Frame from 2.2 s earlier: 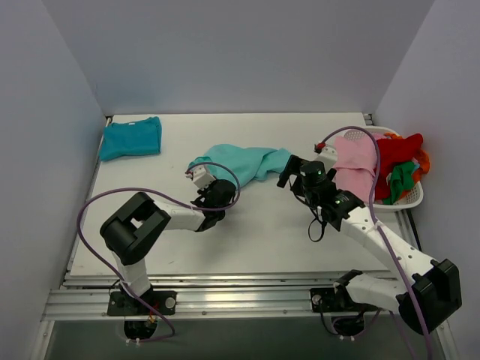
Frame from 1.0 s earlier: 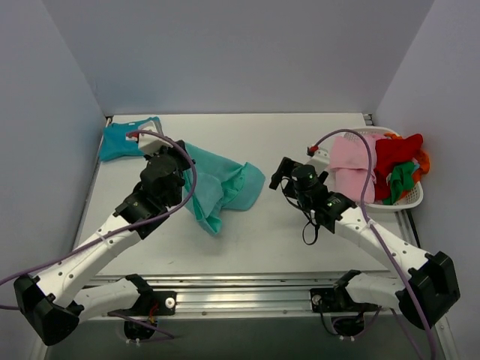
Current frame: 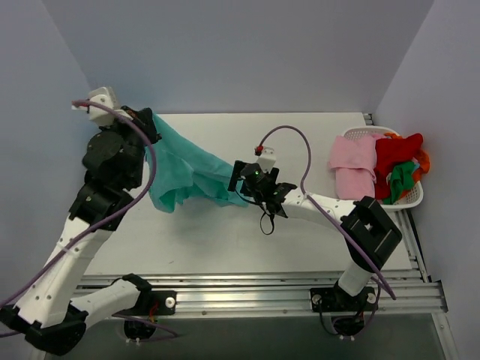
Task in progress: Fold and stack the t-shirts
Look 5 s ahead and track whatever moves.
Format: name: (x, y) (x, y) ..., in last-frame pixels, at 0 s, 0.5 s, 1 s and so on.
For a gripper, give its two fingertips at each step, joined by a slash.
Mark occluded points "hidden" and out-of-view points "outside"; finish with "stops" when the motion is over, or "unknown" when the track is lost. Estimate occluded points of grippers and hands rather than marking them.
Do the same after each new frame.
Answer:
mint green t-shirt: (189, 171) (191, 196) (191, 196) (191, 196) (191, 196) (191, 196) (191, 196) (192, 196) (193, 195) (202, 196) (220, 199)
robot's left gripper: (150, 109)/(150, 109) (172, 163)/(172, 163) (152, 162)/(172, 148) (150, 164)/(171, 149) (151, 164)/(172, 150) (168, 170)/(189, 157) (181, 203)/(200, 192) (172, 210)/(188, 197) (174, 208)/(188, 197) (184, 201)/(184, 201) (182, 184)/(182, 184)
robot's right gripper: (232, 180)/(255, 184) (235, 184)/(258, 188) (225, 205)/(247, 207) (239, 194)/(259, 200) (240, 195)/(247, 197) (244, 198)/(244, 198) (247, 197)/(247, 197) (250, 197)/(250, 197) (253, 195)/(253, 195) (252, 193)/(252, 193) (264, 183)/(264, 183)

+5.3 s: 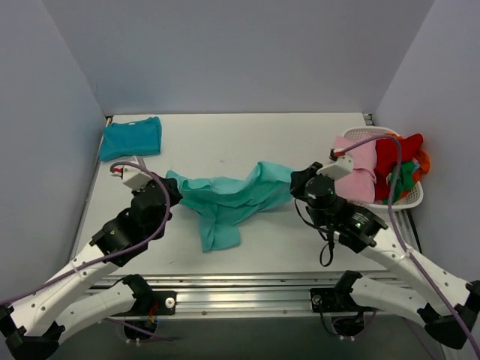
mint green t-shirt: (230, 200) (237, 215) (233, 206) (232, 205) (232, 194) stops
robot's left gripper: (173, 179)/(173, 179) (141, 166)/(141, 166) (135, 144)/(135, 144) (187, 123)/(187, 123) (175, 111)/(192, 103) (167, 117)/(188, 106) (194, 222)/(218, 213) (174, 246)/(197, 234) (174, 252)/(197, 240) (185, 260)/(206, 251) (189, 279)/(210, 272)
robot's right gripper: (291, 172)/(291, 172) (339, 169)/(339, 169) (342, 143)/(342, 143) (296, 151)/(296, 151) (280, 118)/(301, 128) (290, 133)/(312, 147) (306, 192)/(327, 208) (307, 215)/(324, 231) (309, 208)/(318, 218) (312, 213)/(313, 214) (312, 213)/(313, 214)

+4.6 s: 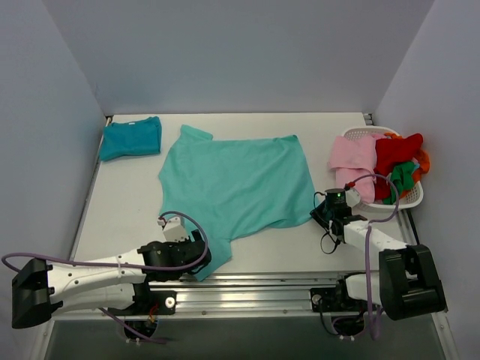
mint green t-shirt: (232, 191) (232, 191) (232, 191) (232, 191) (233, 189) (238, 190) (246, 193) (248, 193) (251, 189) (233, 172) (238, 166)
robot's left gripper: (186, 261)/(208, 253) (184, 284)/(204, 277) (188, 279)/(206, 270) (201, 275)/(208, 271) (194, 266)/(194, 266) (190, 240)/(190, 240) (169, 204)/(169, 204) (140, 136)/(140, 136) (148, 109)/(148, 109) (183, 84)/(183, 84) (166, 106)/(182, 97)
robot's right gripper: (312, 213)/(313, 214) (312, 213)/(313, 214) (312, 213)/(312, 214) (312, 213)/(312, 213) (314, 211)/(314, 211) (333, 196)/(333, 196) (361, 167)/(361, 167) (398, 141)/(398, 141) (356, 104)/(356, 104) (303, 113)/(303, 113) (298, 112)/(314, 127)

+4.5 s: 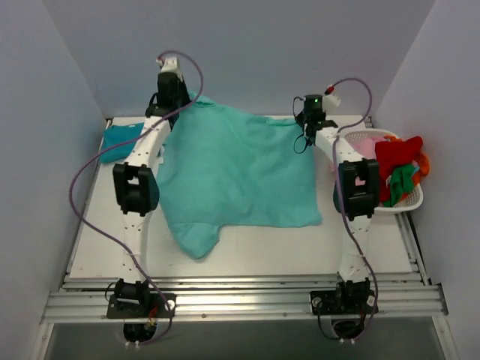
mint green t-shirt: (233, 172) (238, 166) (243, 161) (245, 160) (245, 160) (244, 161) (244, 162) (243, 166) (240, 182) (239, 189) (239, 189)
robot's left gripper: (185, 90)/(185, 90) (166, 102)/(182, 93) (171, 127)/(192, 118) (186, 207)/(207, 197) (181, 221)/(202, 210) (190, 217)/(204, 209) (202, 210)/(202, 210) (195, 216)/(195, 216) (181, 222)/(183, 221) (180, 234)/(200, 224) (179, 223)/(201, 214)
robot's right gripper: (302, 114)/(302, 114) (299, 111)/(315, 125) (312, 123)/(329, 141) (315, 167)/(331, 186) (316, 177)/(332, 195) (309, 184)/(324, 200) (315, 192)/(315, 193) (318, 194)/(318, 194) (323, 189)/(337, 206) (299, 182)/(316, 197) (219, 126)/(237, 135)

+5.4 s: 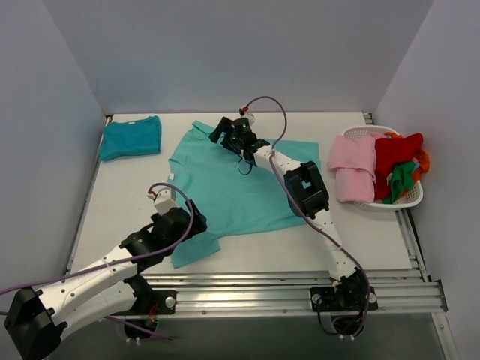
mint green t-shirt: (239, 189) (239, 189) (239, 190) (241, 187) (245, 181) stops
robot's left gripper: (182, 227)/(205, 218) (183, 231)/(205, 222) (183, 234)/(207, 225) (185, 235)/(207, 225) (178, 240)/(200, 230) (173, 216)/(196, 206) (166, 246)/(188, 235) (177, 247)/(189, 237) (185, 238)/(185, 238) (189, 229)/(189, 229) (186, 228)/(186, 228)
robot's right gripper: (209, 136)/(223, 143) (201, 112)/(212, 118) (200, 125)/(210, 132) (217, 117)/(226, 125) (255, 106)/(264, 117) (248, 99)/(260, 110) (314, 167)/(327, 185) (322, 181)/(337, 198) (305, 210)/(320, 223) (296, 211)/(310, 222) (303, 202)/(313, 212)

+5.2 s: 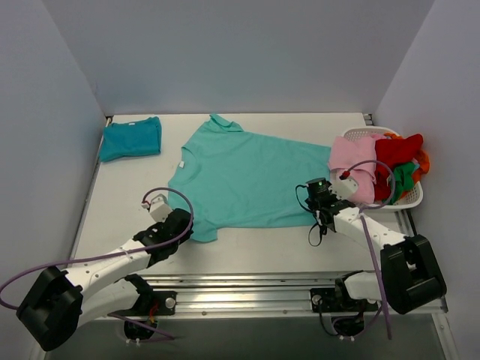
mint green t-shirt: (245, 181) (245, 181) (245, 181) (244, 176) (243, 188) (213, 217) (177, 248) (186, 258) (176, 256) (166, 255) (159, 256)
robot's left gripper: (185, 228)/(186, 228) (185, 228)/(185, 228) (185, 229)/(185, 229) (179, 216)/(179, 216) (164, 188)/(164, 188) (175, 163)/(175, 163) (183, 174)/(183, 174) (189, 196)/(189, 196) (116, 181)/(117, 181) (99, 194)/(99, 194) (62, 197)/(62, 197)
robot's right gripper: (314, 200)/(317, 204) (314, 204)/(315, 206) (312, 206)/(312, 206) (318, 193)/(318, 193) (353, 177)/(353, 177) (394, 156)/(394, 156) (305, 174)/(317, 185) (215, 225)/(231, 227) (194, 263)/(209, 263) (186, 262)/(200, 261) (183, 268)/(197, 266)

